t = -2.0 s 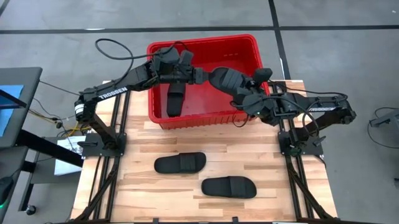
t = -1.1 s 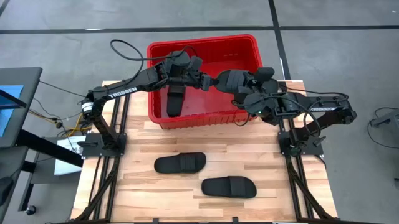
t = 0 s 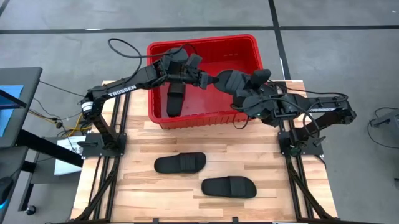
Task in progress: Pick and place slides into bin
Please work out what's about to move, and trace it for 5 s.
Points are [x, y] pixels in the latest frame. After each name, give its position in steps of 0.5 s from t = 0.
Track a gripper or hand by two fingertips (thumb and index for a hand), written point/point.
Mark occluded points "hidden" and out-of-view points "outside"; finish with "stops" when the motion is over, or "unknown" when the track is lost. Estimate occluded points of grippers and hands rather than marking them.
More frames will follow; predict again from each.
black slide sandal: [238, 85] [236, 84] [233, 81] [225, 79] [206, 79] [188, 79] [174, 80] [173, 83] [169, 90] [167, 92] [169, 95]
robot's left gripper: [218, 81]/[218, 81] [216, 77]/[216, 77] [213, 75]/[213, 75] [204, 71]/[204, 71] [188, 64]/[188, 65] [175, 65]/[175, 66] [158, 67]/[158, 67] [161, 70]/[161, 71] [157, 74]/[157, 74] [157, 79]/[157, 80] [163, 79]/[163, 79]
robot's right gripper: [240, 79]/[242, 73] [241, 79]/[244, 72] [242, 80]/[245, 72] [244, 81]/[247, 73] [245, 82]/[248, 74] [246, 81]/[249, 73] [249, 82]/[252, 75] [248, 82]/[252, 75] [247, 83]/[251, 76] [253, 77]/[255, 70] [253, 67]/[256, 60]

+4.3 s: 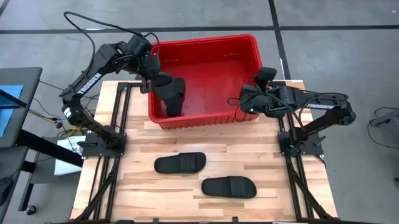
hand on the left: outside outside outside [115, 212]/[134, 212] [121, 209]/[134, 209] [121, 205]/[134, 208] [121, 202]/[136, 206] [124, 199]/[139, 201] [125, 197]/[140, 197] [125, 195]/[140, 195] [126, 195]/[141, 194]
robot's left gripper: [156, 75]/[156, 76] [162, 79]/[162, 80] [164, 74]/[164, 75] [164, 72]/[164, 73] [165, 71]/[164, 72] [165, 71]/[164, 73] [164, 70]/[164, 72] [166, 69]/[165, 73] [167, 68]/[166, 74] [166, 67]/[166, 74] [167, 65]/[167, 71]
robot's right gripper: [249, 83]/[252, 75] [254, 70]/[257, 63] [251, 68]/[254, 61] stops

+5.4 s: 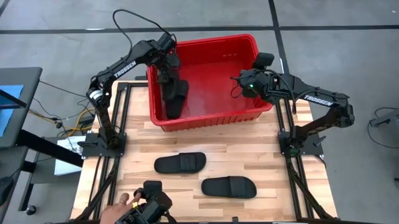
hand on the left: [125, 194]/[139, 194] [123, 206]/[137, 197] outside outside outside outside outside outside outside outside outside
robot's left gripper: [166, 64]/[166, 70] [166, 63]/[166, 70] [166, 50]/[169, 57] [151, 68]/[152, 76] [136, 87]/[136, 94] [131, 98]/[130, 104] [133, 101]/[132, 107] [134, 105]/[134, 111] stops
robot's right gripper: [249, 70]/[252, 62] [249, 70]/[252, 62] [239, 79]/[243, 72] [231, 99]/[234, 92] [224, 131]/[225, 125] [207, 147]/[209, 141] [208, 162]/[209, 157] [200, 170]/[201, 165] [201, 160]/[204, 156] stops

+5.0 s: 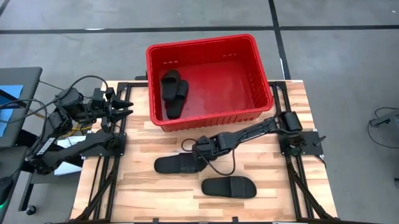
black slide sandal: [180, 163] [178, 163] [179, 173] [184, 171] [194, 162] [199, 139] [208, 96] [222, 68] [230, 73] [229, 82] [228, 86]
hand on the right: outside outside outside outside outside outside outside outside [268, 213]/[266, 191] [260, 206]/[257, 187] [255, 201]/[252, 184]
robot's left gripper: [134, 104]/[134, 111] [134, 104]/[134, 111] [134, 105]/[134, 111] [134, 105]/[134, 111] [134, 105]/[135, 111] [134, 105]/[135, 111] [134, 105]/[135, 111] [131, 98]/[134, 103] [130, 95]/[133, 100] [127, 92]/[131, 97] [127, 90]/[131, 94]
robot's right gripper: [202, 160]/[206, 156] [201, 167]/[206, 161] [201, 163]/[202, 162] [204, 158]/[204, 158] [214, 144]/[214, 144] [223, 122]/[223, 122] [231, 79]/[231, 79] [241, 45]/[241, 45] [236, 50]/[236, 50] [232, 59]/[232, 59] [229, 63]/[229, 63]

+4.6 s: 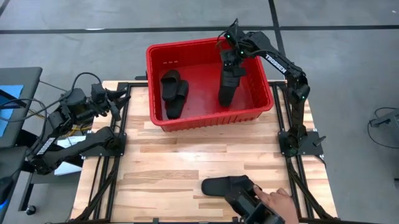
black slide sandal: [229, 84] [228, 87] [227, 88] [226, 89] [226, 90] stops
hand on the right: [258, 205]/[255, 186] [255, 201]/[251, 183] [253, 199]/[248, 182] [250, 198]/[246, 181] [248, 197]/[243, 180] [247, 196]/[240, 177] [246, 199]/[239, 177] [244, 202]/[237, 178] [247, 215]/[242, 194] outside outside
robot's right gripper: [231, 61]/[231, 61] [229, 63]/[229, 63] [226, 67]/[226, 67] [225, 67]/[225, 67] [225, 69]/[224, 67] [223, 69]/[223, 65] [223, 69]/[222, 63] [225, 59]/[224, 54] [220, 43]/[221, 37] [232, 58]/[235, 53] [242, 109]/[244, 105]

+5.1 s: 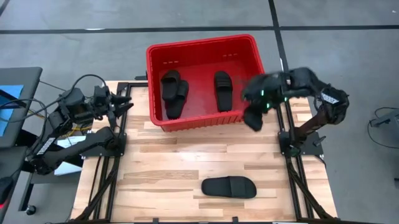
black slide sandal: [229, 187] [229, 187] [229, 187] [229, 187] [229, 187] [230, 187] [230, 188] [230, 187] [227, 177] [218, 166] [211, 161]
robot's right gripper: [242, 119]/[244, 114] [258, 160]/[261, 155] [253, 182]/[257, 179] [253, 193]/[258, 188] [253, 193]/[260, 187] [252, 192]/[258, 186] [255, 187]/[255, 187] [253, 182]/[253, 182] [252, 171]/[252, 171] [244, 153]/[244, 153] [234, 141]/[234, 141]

